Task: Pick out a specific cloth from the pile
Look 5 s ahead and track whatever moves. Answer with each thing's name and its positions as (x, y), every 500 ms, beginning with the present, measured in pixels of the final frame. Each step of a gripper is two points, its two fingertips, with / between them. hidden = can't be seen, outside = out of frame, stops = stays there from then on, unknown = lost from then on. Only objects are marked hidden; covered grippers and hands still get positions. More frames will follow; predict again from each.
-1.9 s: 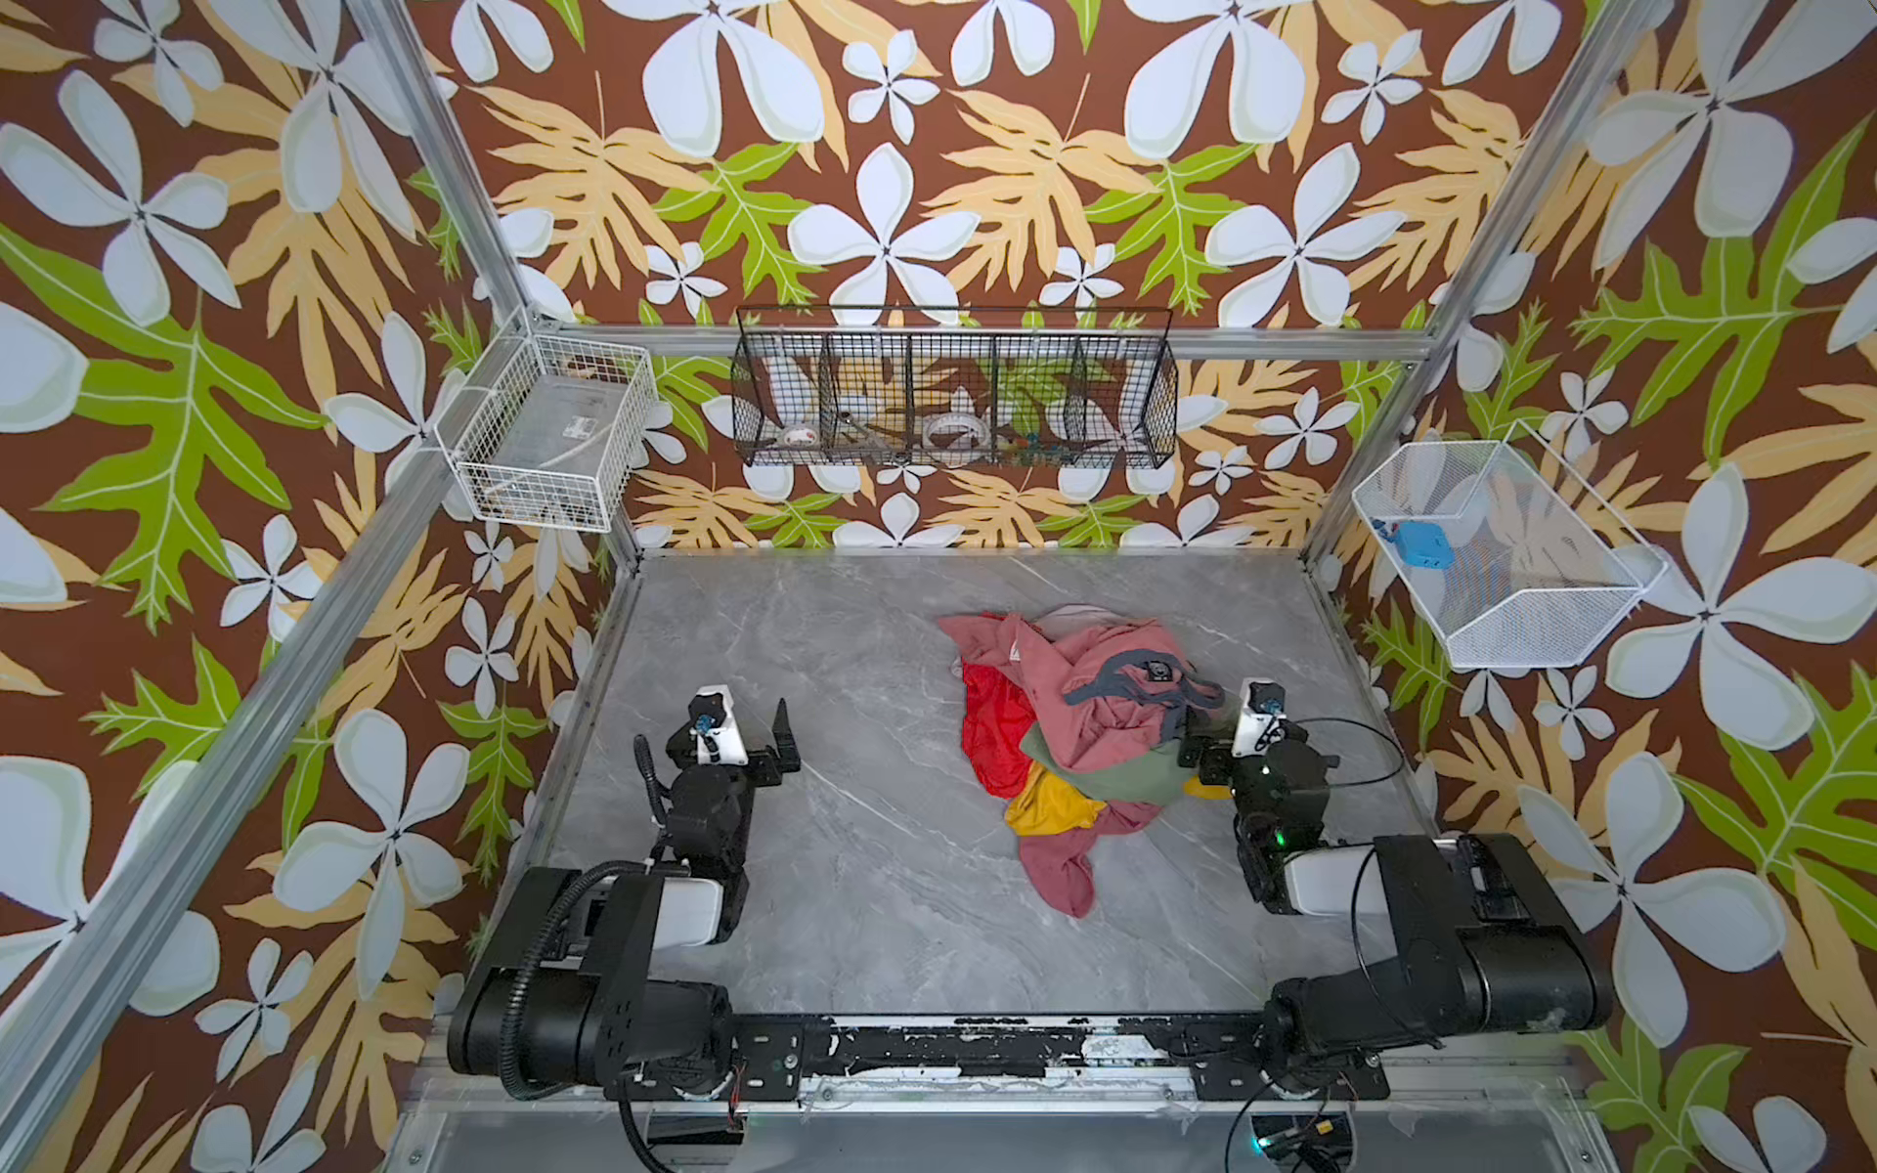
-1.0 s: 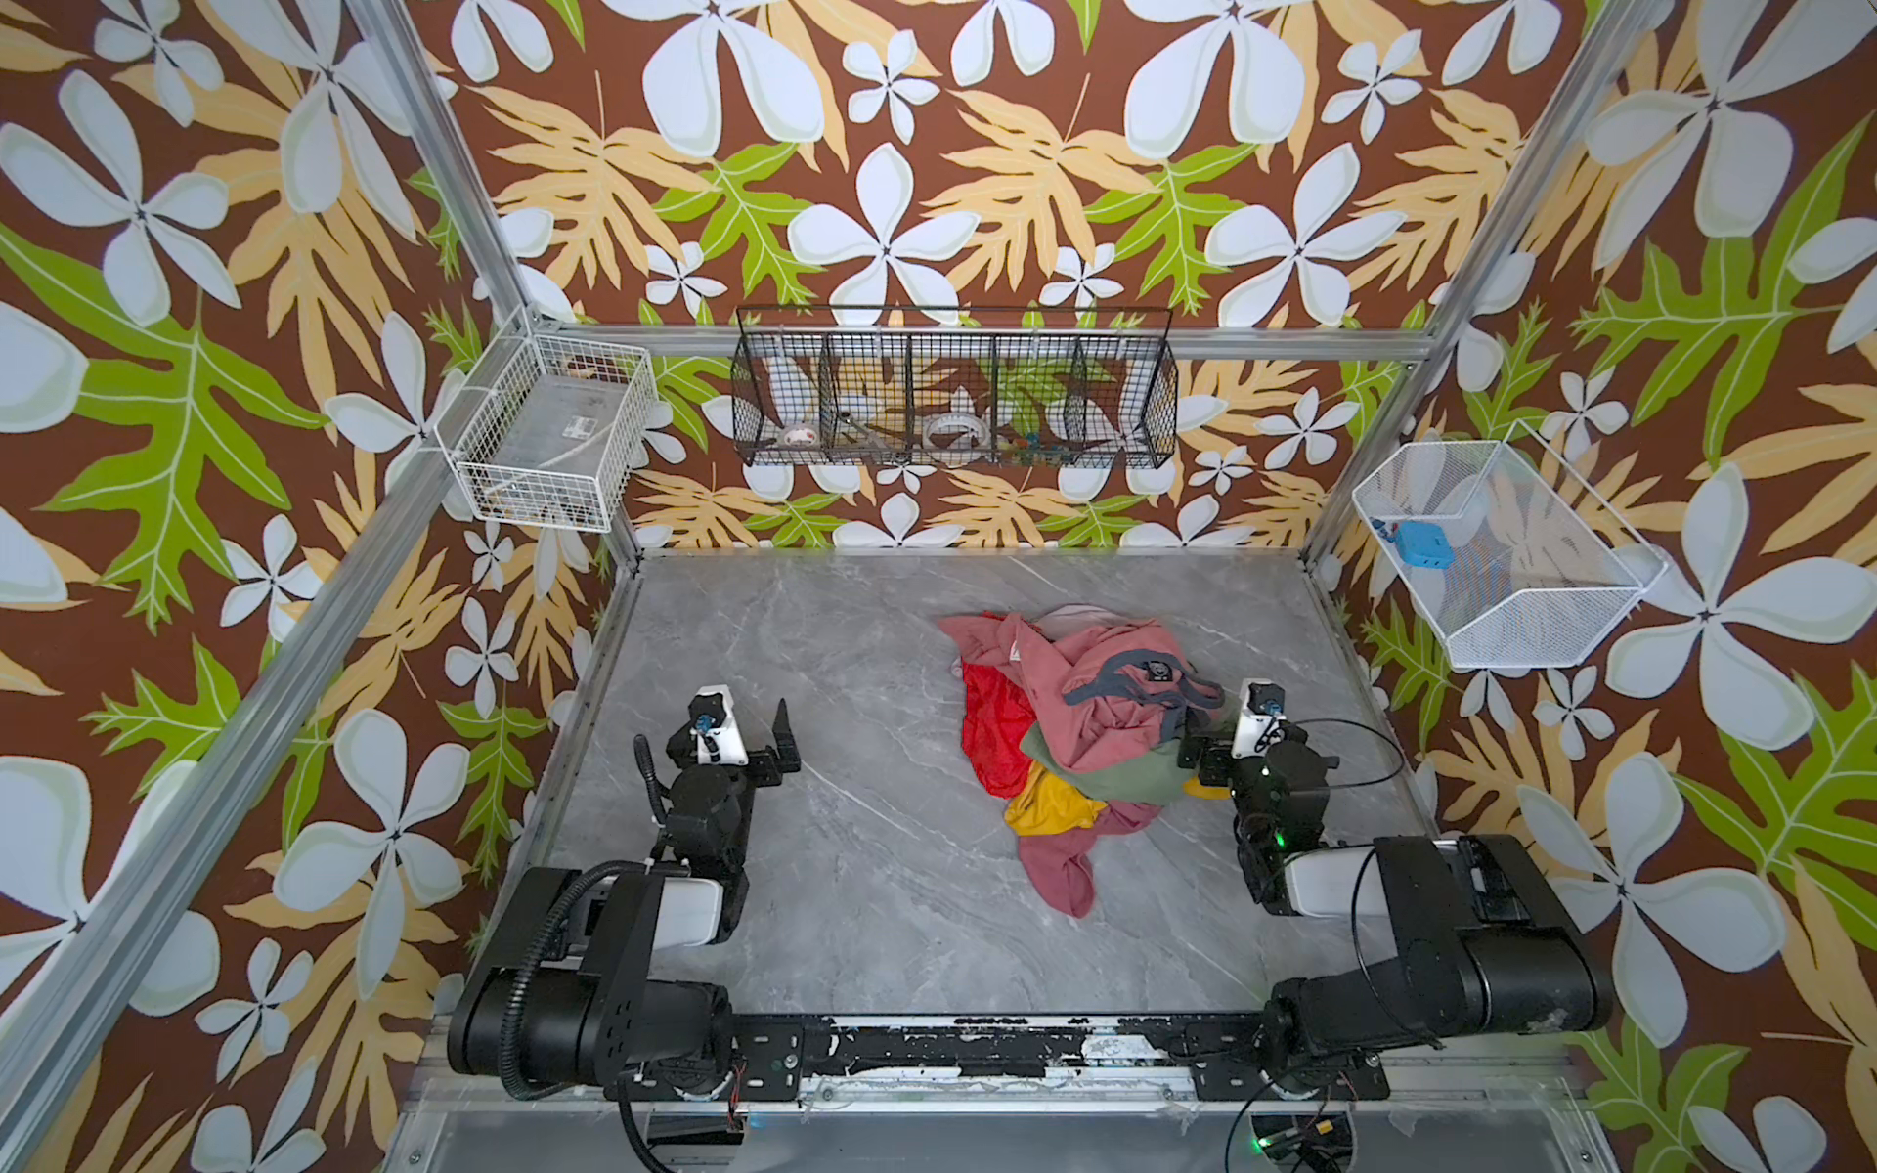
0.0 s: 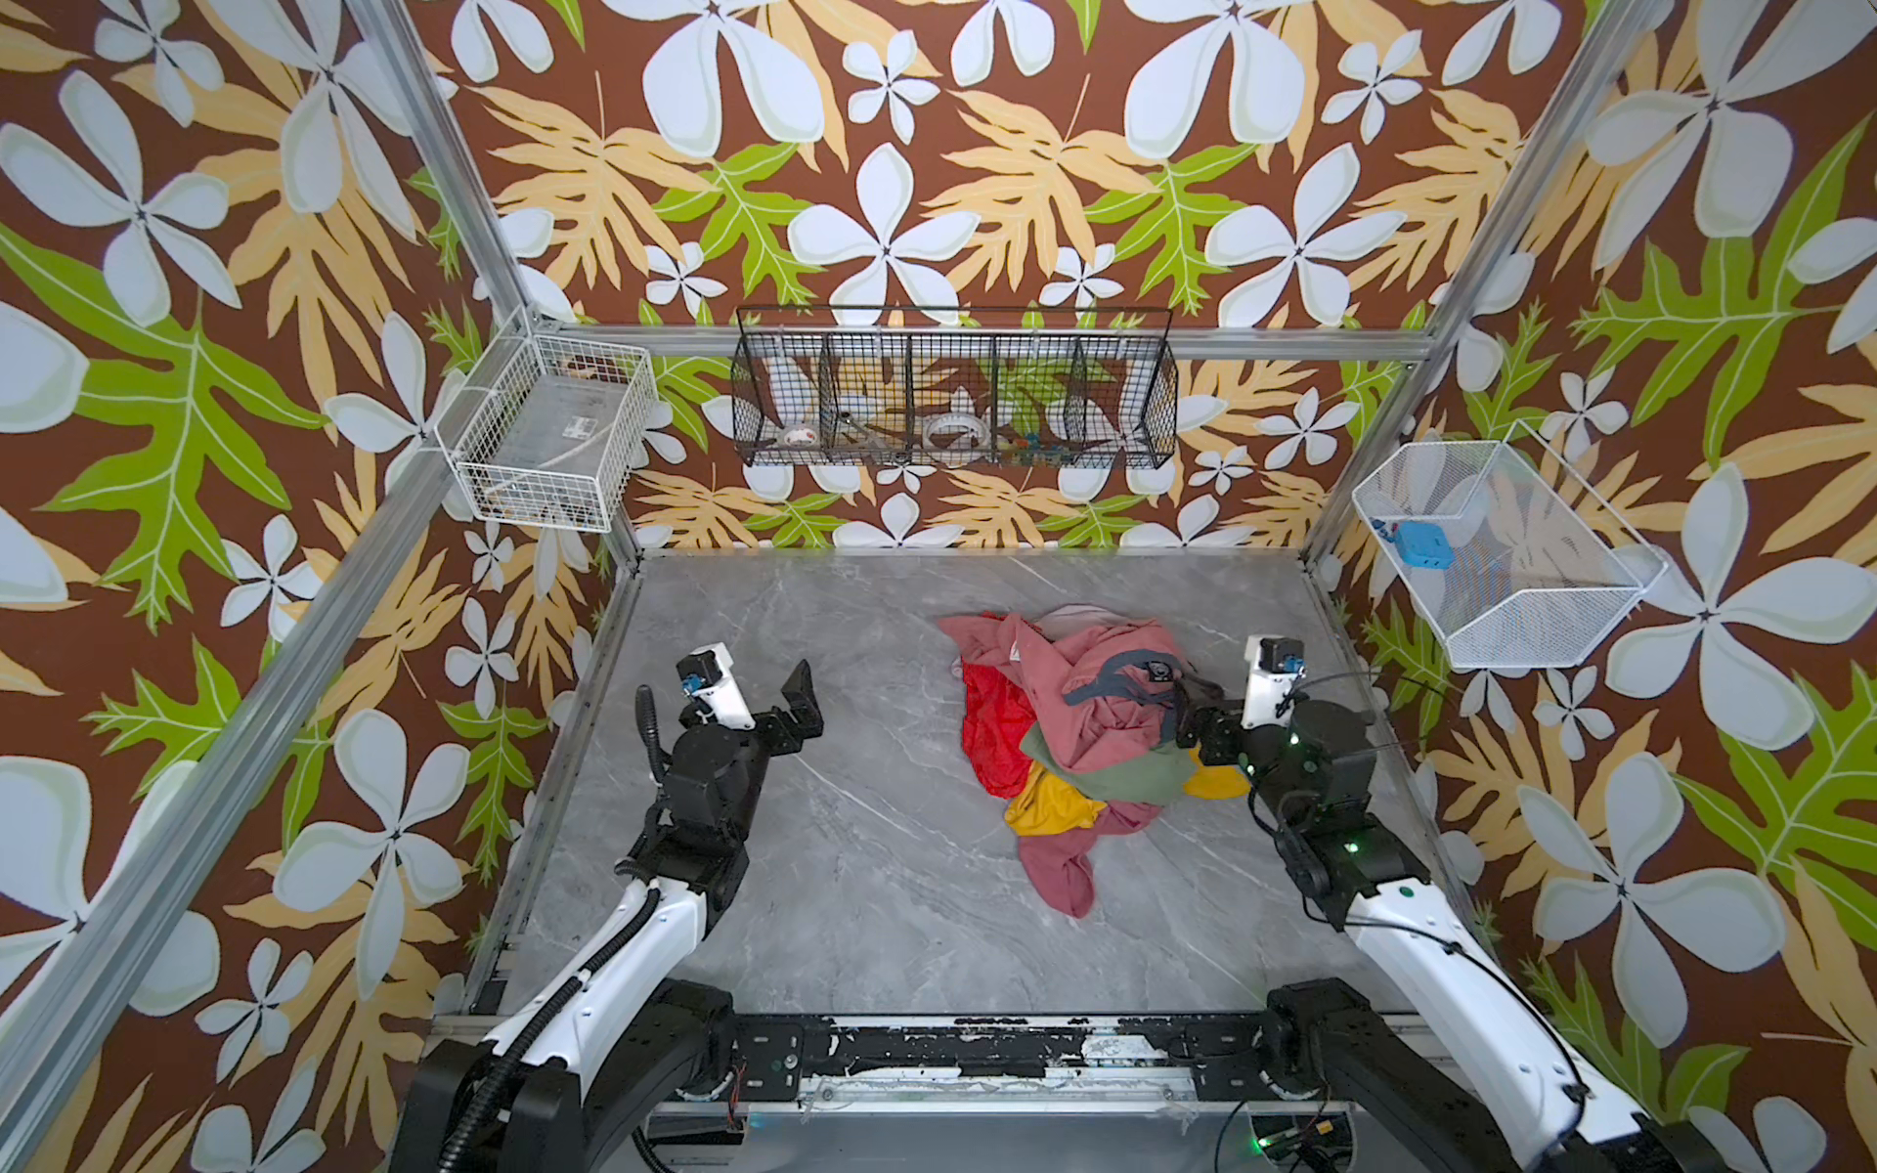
yellow cloth: (1103, 777) (1103, 777) (1103, 777) (1104, 774) (1109, 759) (1106, 742) (1097, 726) (1099, 720) (1093, 716) (1091, 706) (1091, 694)
pink shirt with blue print: (1091, 680) (1091, 680) (1091, 680) (1091, 678) (1093, 669) (1093, 658) (1091, 651) (1093, 649) (1096, 646) (1105, 638) (1116, 628)
olive green cloth: (1132, 757) (1132, 757) (1132, 757) (1135, 752) (1148, 742) (1157, 733) (1158, 727) (1158, 727) (1156, 727) (1149, 721) (1141, 713)
robot's left gripper: (731, 679)/(803, 664) (794, 678)/(864, 669) (796, 685)/(866, 676) (794, 687)/(866, 678) (794, 693)/(866, 684) (859, 682)/(929, 687) (1006, 696)/(1056, 726) (1059, 706)/(1091, 732) (1072, 716)/(1076, 719) (1079, 666)/(1084, 668) (1086, 652)/(1092, 655)
robot's right gripper: (1176, 682)/(1245, 679) (1107, 798)/(1169, 792) (1052, 827)/(1111, 810) (1024, 813)/(1071, 796) (1056, 768)/(1059, 767) (1079, 694)/(1082, 694) (1061, 692)/(1063, 692) (1065, 690)/(1068, 690) (1075, 700)/(1119, 698) (1115, 729)/(1172, 732) (1110, 745)/(1163, 753)

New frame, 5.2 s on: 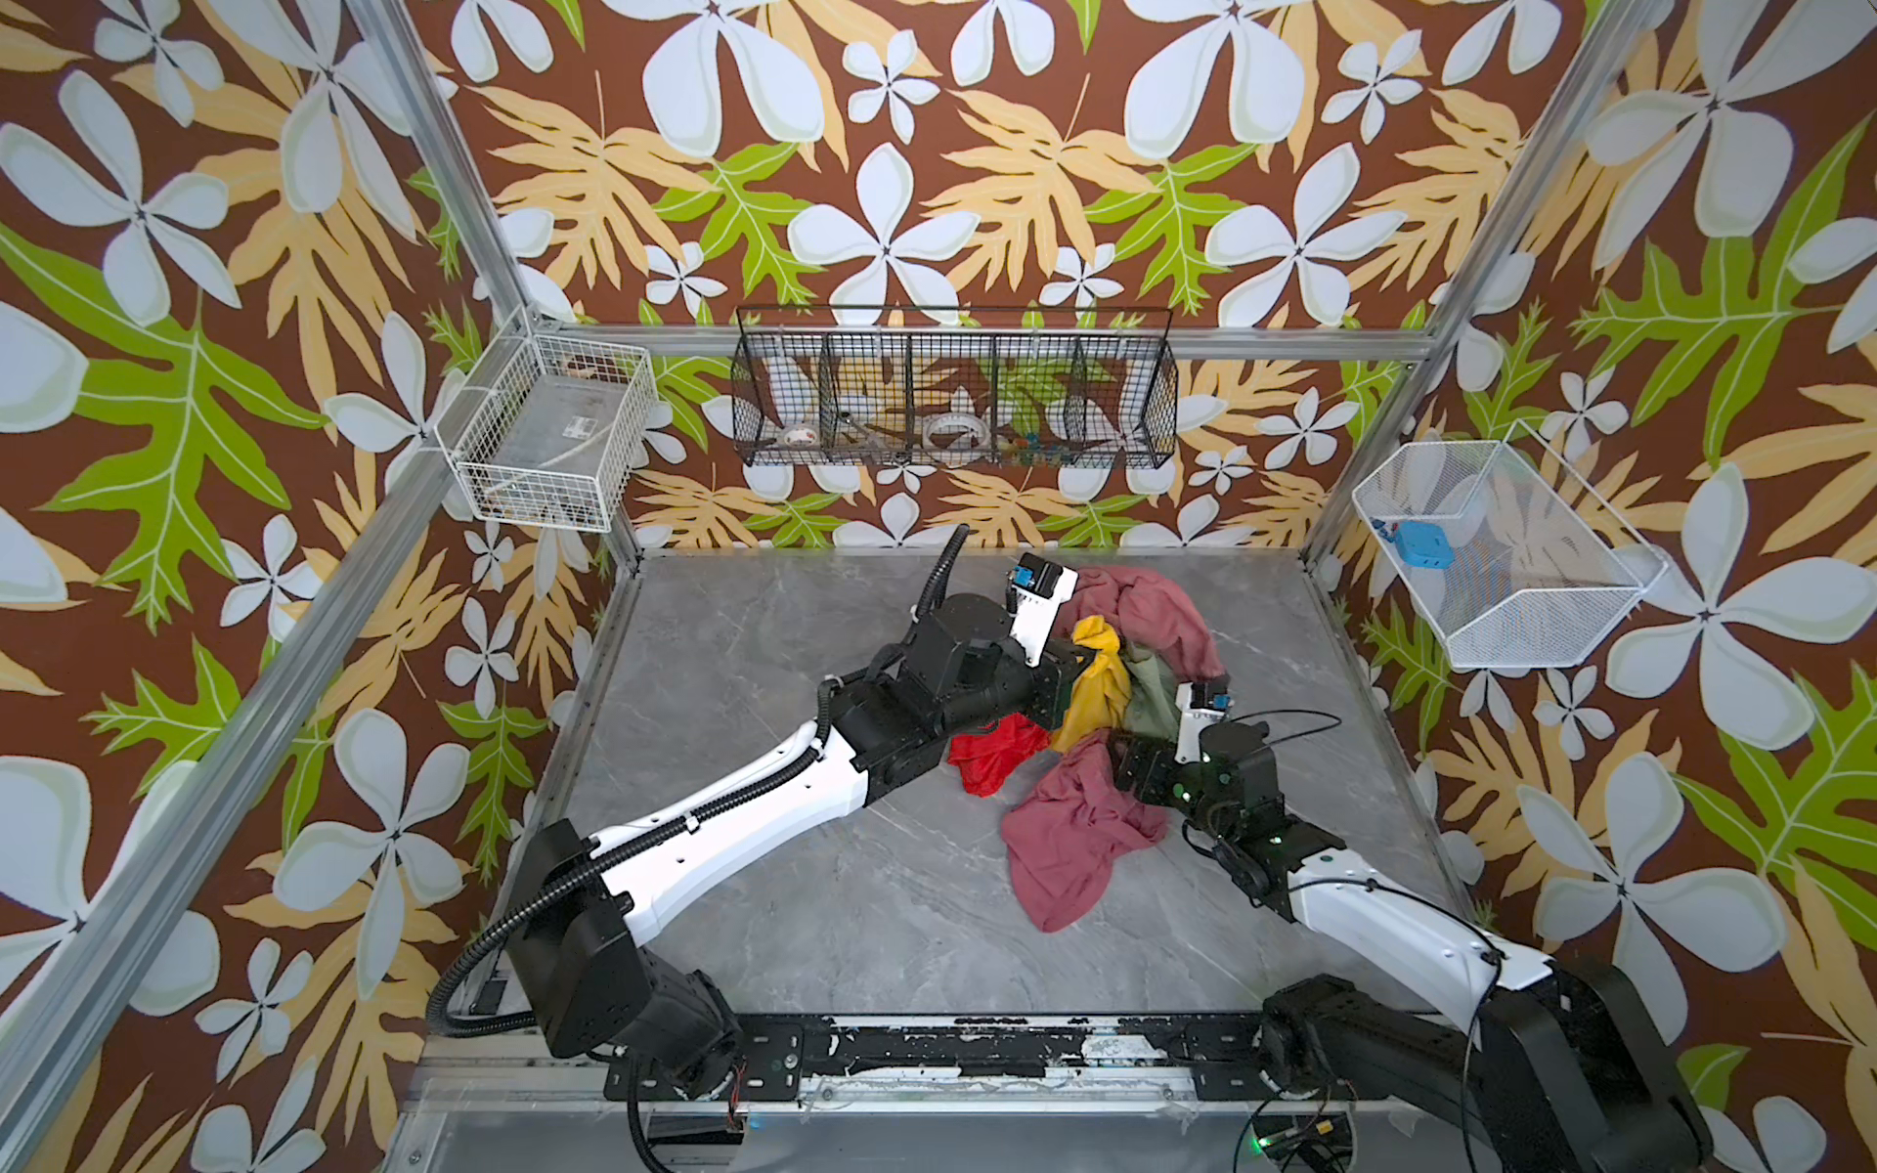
yellow cloth: (1091, 689) (1089, 680) (1086, 671) (1043, 663) (938, 657) (824, 720) (741, 770) (776, 766) (801, 768) stops
red cloth: (997, 733) (979, 725) (961, 717) (949, 709) stops
robot's left gripper: (1090, 651)/(1095, 654) (1125, 594)/(1130, 597) (1135, 581)/(1141, 585) (1089, 485)/(1097, 490) (932, 456)/(940, 459) (723, 505)/(733, 505) (645, 514)/(654, 513) (773, 600)/(781, 599) (792, 749)/(797, 747) (748, 843)/(753, 839) (707, 842)/(767, 777)

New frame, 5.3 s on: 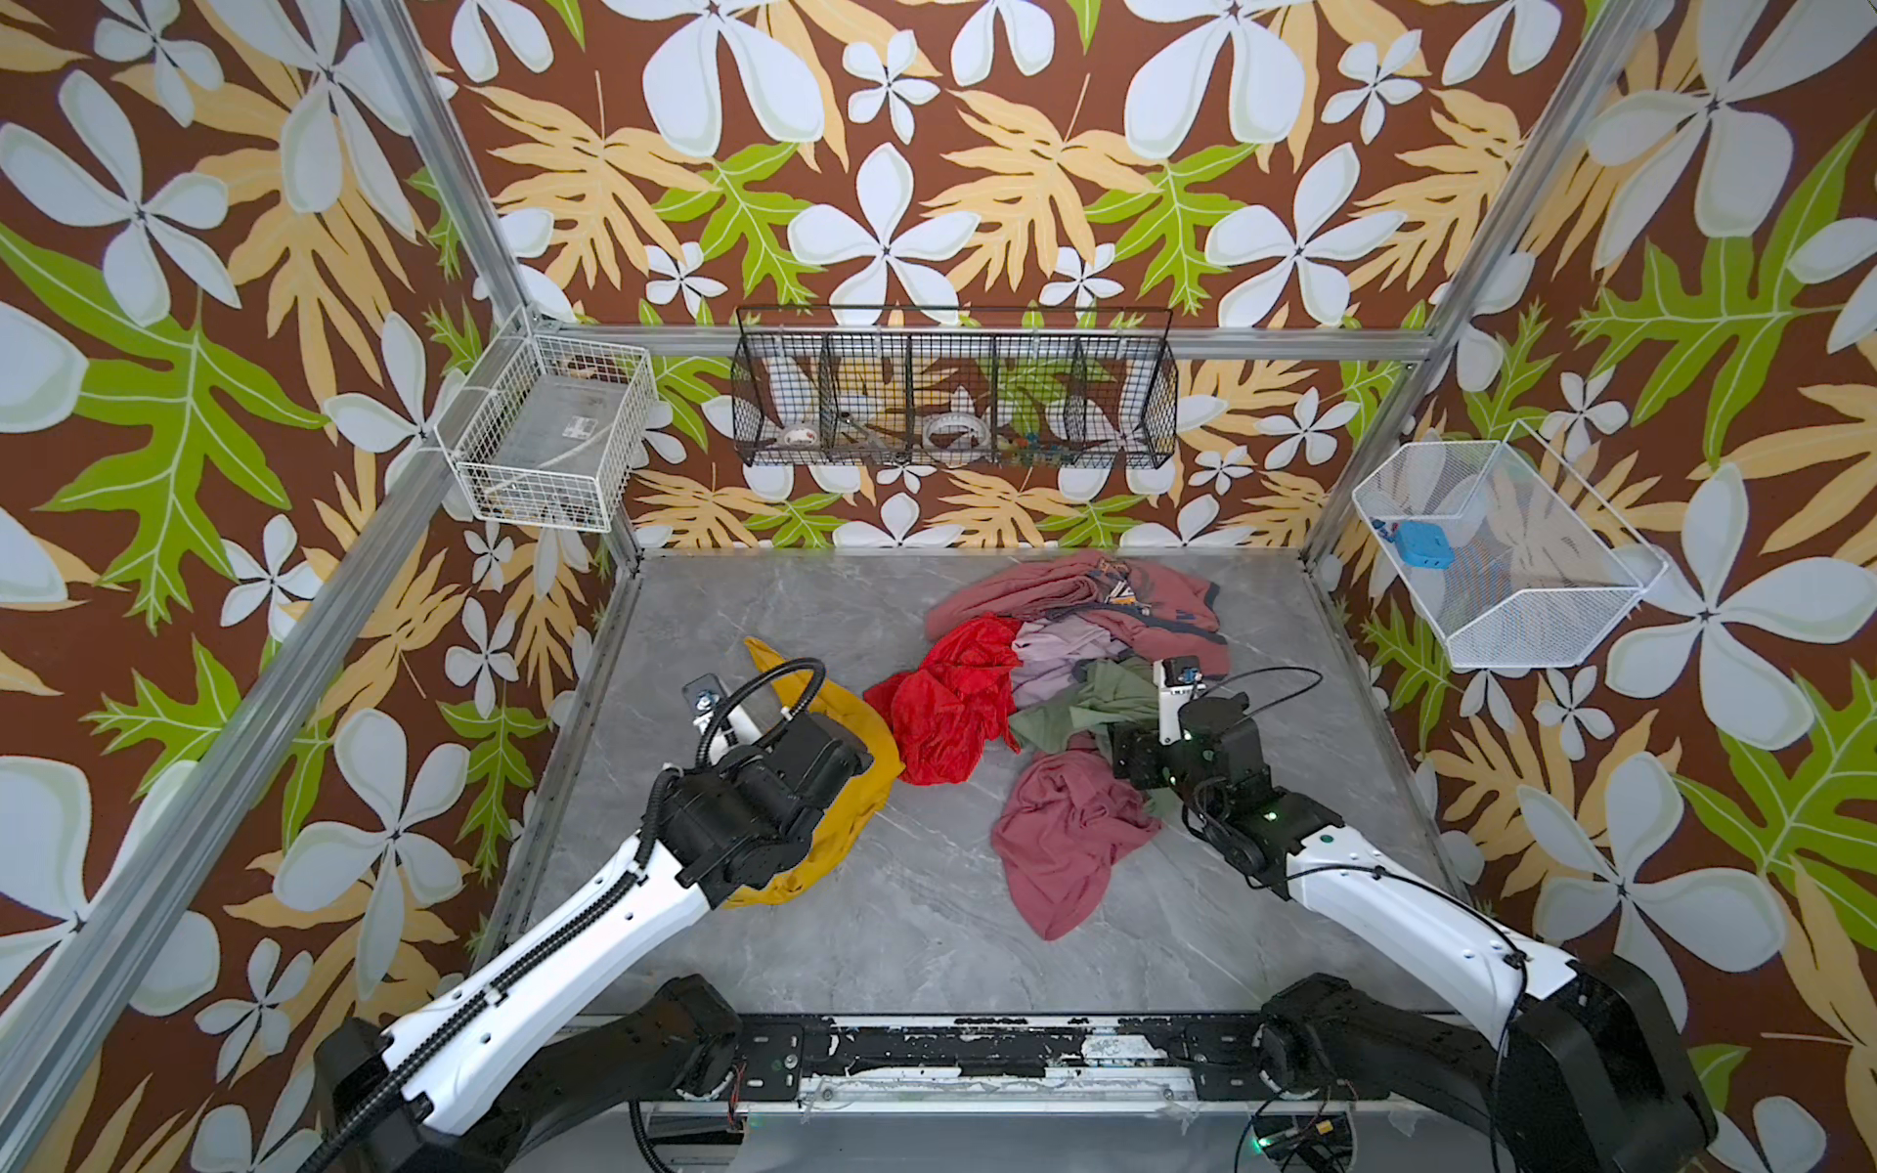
yellow cloth: (798, 771) (794, 775) (790, 780) (789, 779) (759, 776) (739, 774) (751, 742) (773, 670) (742, 673) (725, 683) (728, 688)
red cloth: (944, 701) (944, 701) (945, 701) (947, 701) (945, 701) (944, 701) (971, 701) (1012, 706) stops
olive green cloth: (1117, 716) (1117, 716) (1117, 716) (1118, 716) (1123, 716) (1126, 716) (1132, 718) (1154, 729) stops
robot's left gripper: (709, 769)/(790, 725) (796, 745)/(876, 759) (802, 805)/(874, 823) (832, 814)/(851, 816) (781, 792)/(794, 789) (742, 759)/(754, 754) (760, 730)/(772, 727) (787, 657)/(799, 655) (741, 651)/(752, 647) (728, 665)/(739, 662) (736, 693)/(755, 689)
robot's right gripper: (1109, 724)/(1168, 718) (1111, 722)/(1172, 714) (1124, 717)/(1190, 710) (1130, 700)/(1194, 688) (959, 709)/(1008, 671) (855, 727)/(892, 696) (925, 747)/(963, 727) (967, 751)/(1007, 736) stops

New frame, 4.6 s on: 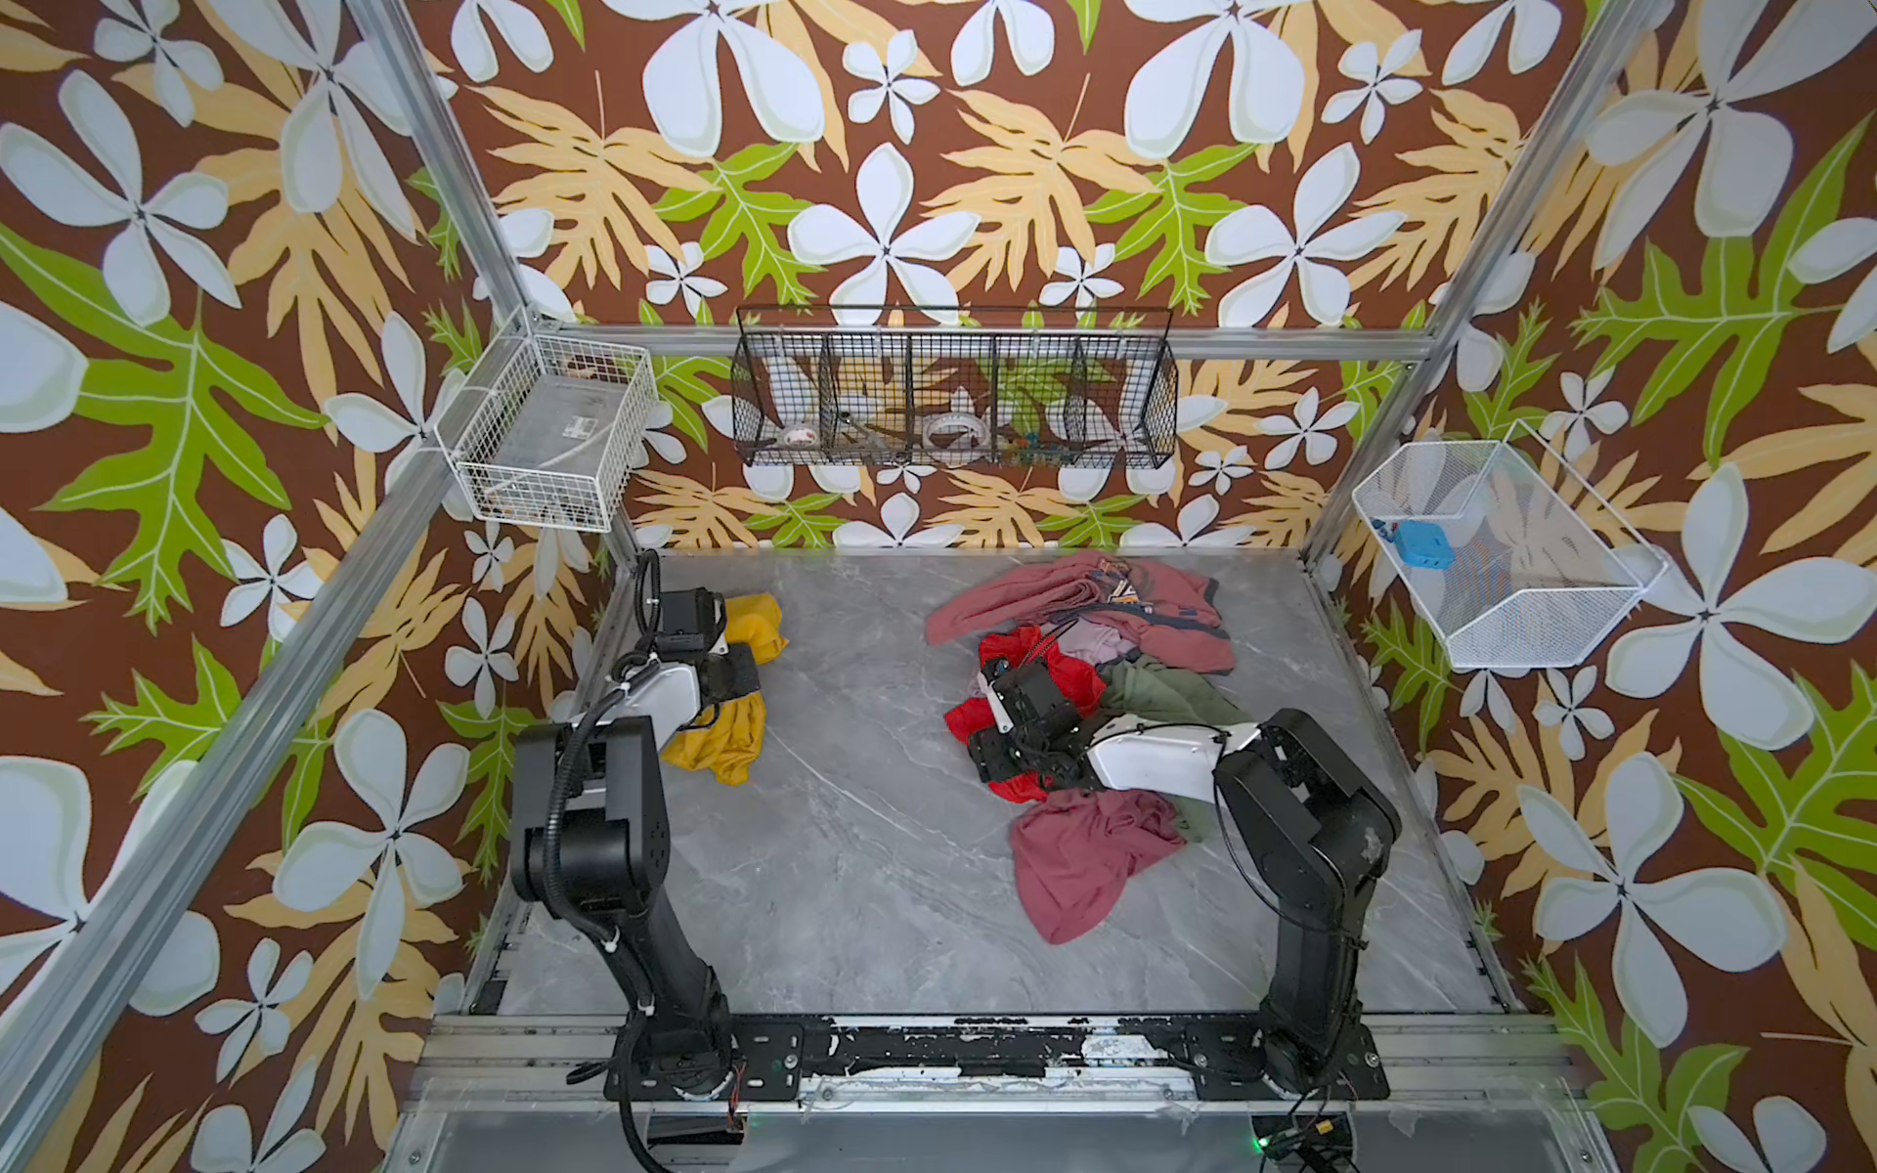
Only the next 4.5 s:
robot's left gripper: (731, 676)/(742, 673) (733, 692)/(765, 685) (725, 680)/(791, 670) (700, 666)/(772, 646) (686, 730)/(763, 703) (671, 749)/(748, 716) (666, 748)/(745, 721) (665, 734)/(741, 710) (688, 721)/(763, 706) (694, 714)/(768, 702)
robot's right gripper: (971, 751)/(1014, 735) (972, 747)/(1015, 731) (973, 724)/(1020, 707) (971, 680)/(1031, 653) (1172, 704)/(1250, 698) (1225, 728)/(1306, 740) (1221, 718)/(1296, 730) (1190, 711)/(1263, 714) stops

